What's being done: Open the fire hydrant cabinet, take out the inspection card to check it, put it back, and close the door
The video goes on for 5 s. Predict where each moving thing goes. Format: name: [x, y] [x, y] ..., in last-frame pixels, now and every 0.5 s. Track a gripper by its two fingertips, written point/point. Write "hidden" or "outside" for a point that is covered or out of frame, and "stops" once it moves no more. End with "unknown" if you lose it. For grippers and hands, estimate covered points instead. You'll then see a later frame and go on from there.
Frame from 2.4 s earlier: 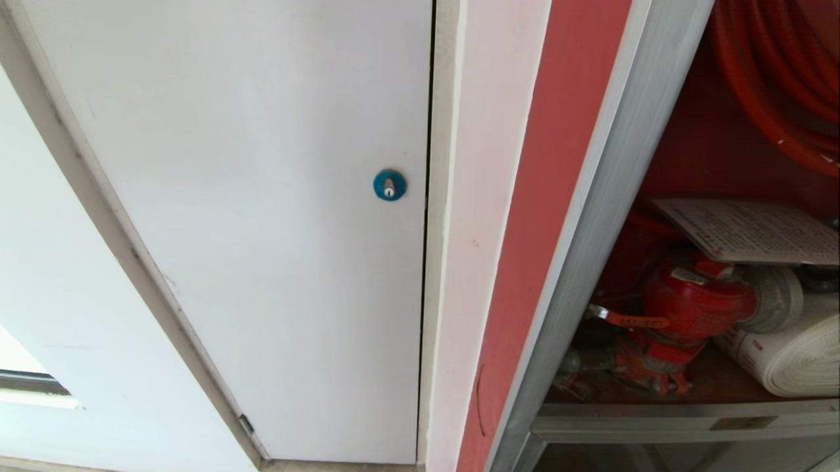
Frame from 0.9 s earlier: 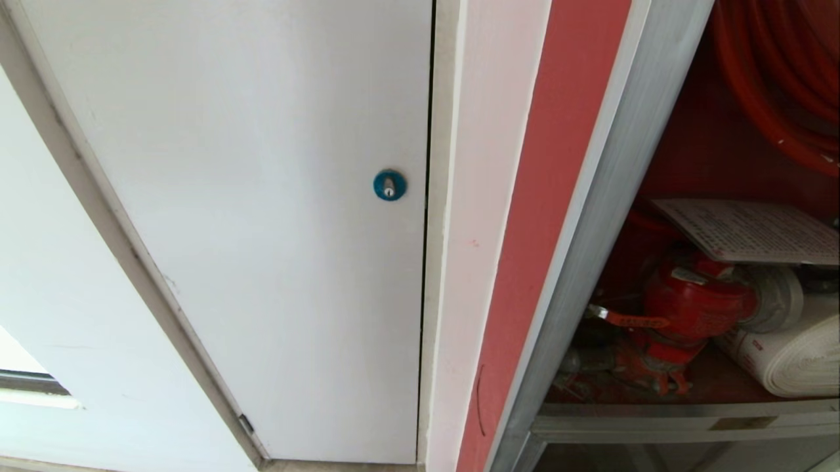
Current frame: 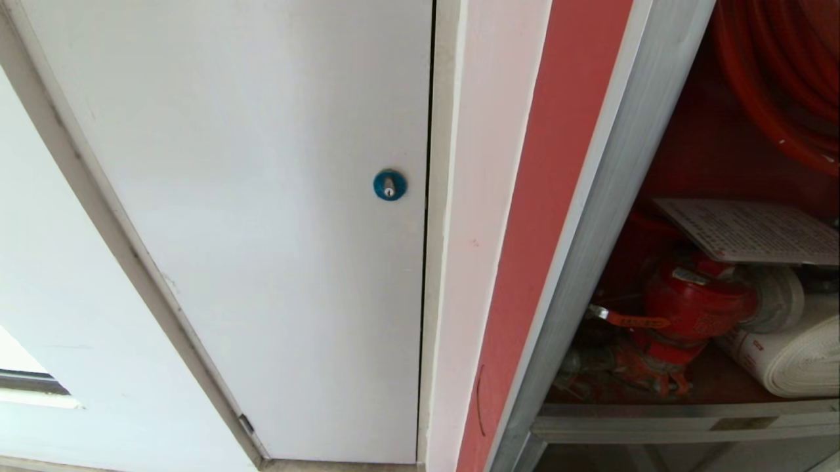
laminated inspection card: [760, 231] [760, 231] [759, 230] [758, 230] [758, 226] [767, 234] [783, 253] [793, 271] [802, 289] hidden hidden
robot's right gripper: outside outside [825, 290]/outside [823, 269]/outside [833, 247]/[834, 245] outside outside outside outside outside outside

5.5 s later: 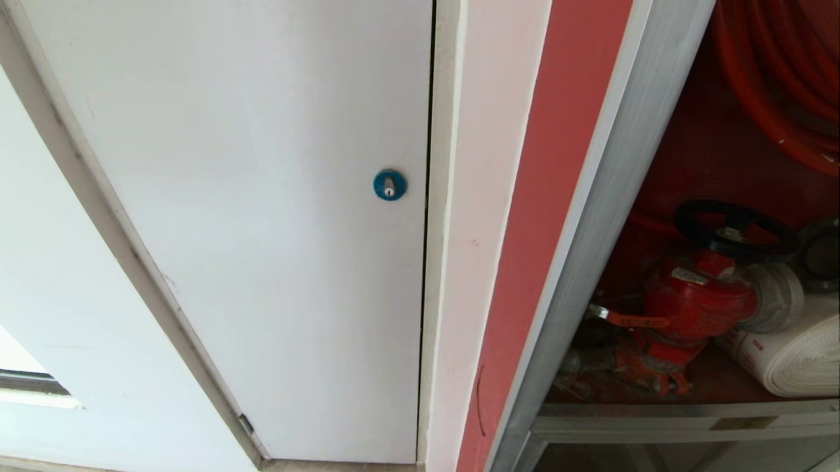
laminated inspection card: hidden hidden [829, 223] [819, 219] [801, 212] [773, 201] [728, 193] [656, 198] [581, 200] [527, 202] [503, 215]
robot's right gripper: outside outside outside outside outside outside [804, 370]/[797, 367] [672, 361]/[668, 359] [602, 347]/[599, 346] [550, 337]/[548, 336] [533, 350]/[532, 349]

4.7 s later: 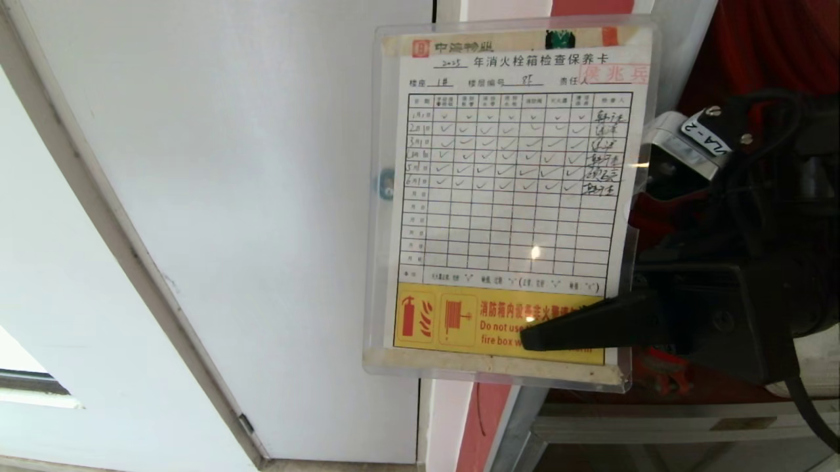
laminated inspection card: [511, 203] [505, 222] [516, 237] [533, 248] [556, 252] [580, 255] [654, 212] [734, 179] [779, 169] [796, 162] [813, 155]
robot's right gripper: [539, 338]/[538, 337] [538, 360]/[536, 359] [562, 390]/[559, 387] [576, 429]/[573, 426] [597, 453]/[593, 449] [615, 456]/[610, 452] [668, 430]/[663, 426] [774, 374]/[770, 371] outside outside outside

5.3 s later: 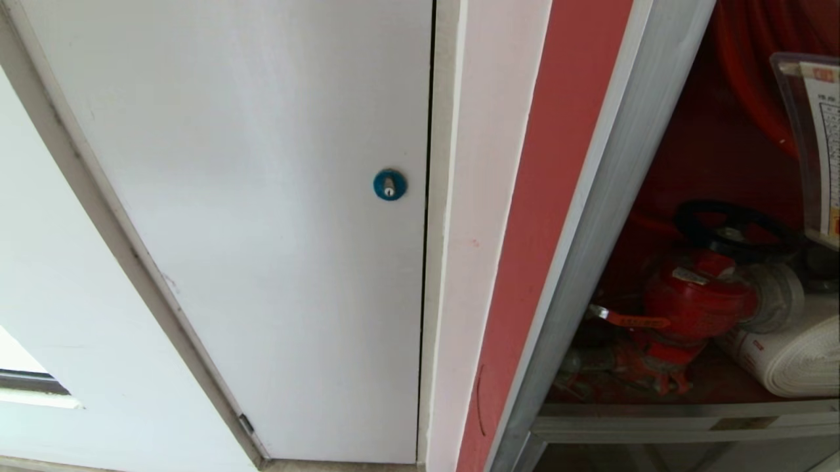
laminated inspection card: [822, 151] [794, 190] [782, 214] [782, 217] [779, 214] [775, 211] [770, 209] [763, 211] [756, 213] stops
robot's right gripper: outside outside outside outside outside outside outside outside outside outside [837, 237]/outside

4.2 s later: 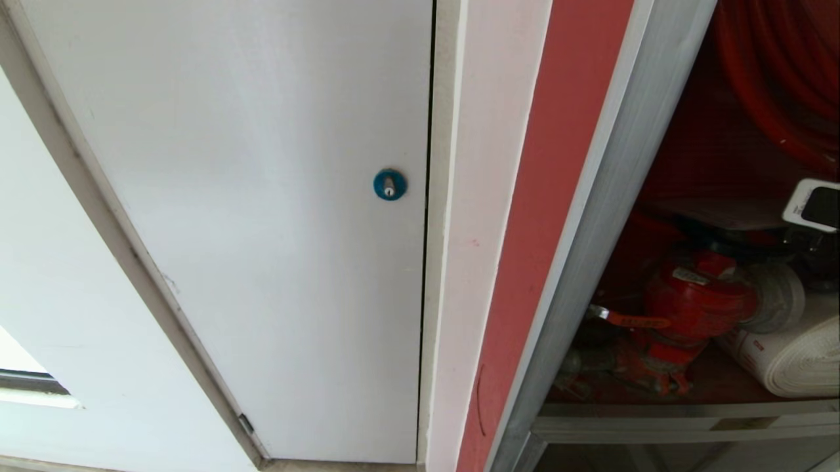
robot's right gripper: outside outside [835, 246]/outside [838, 265]/outside outside outside outside outside outside outside outside

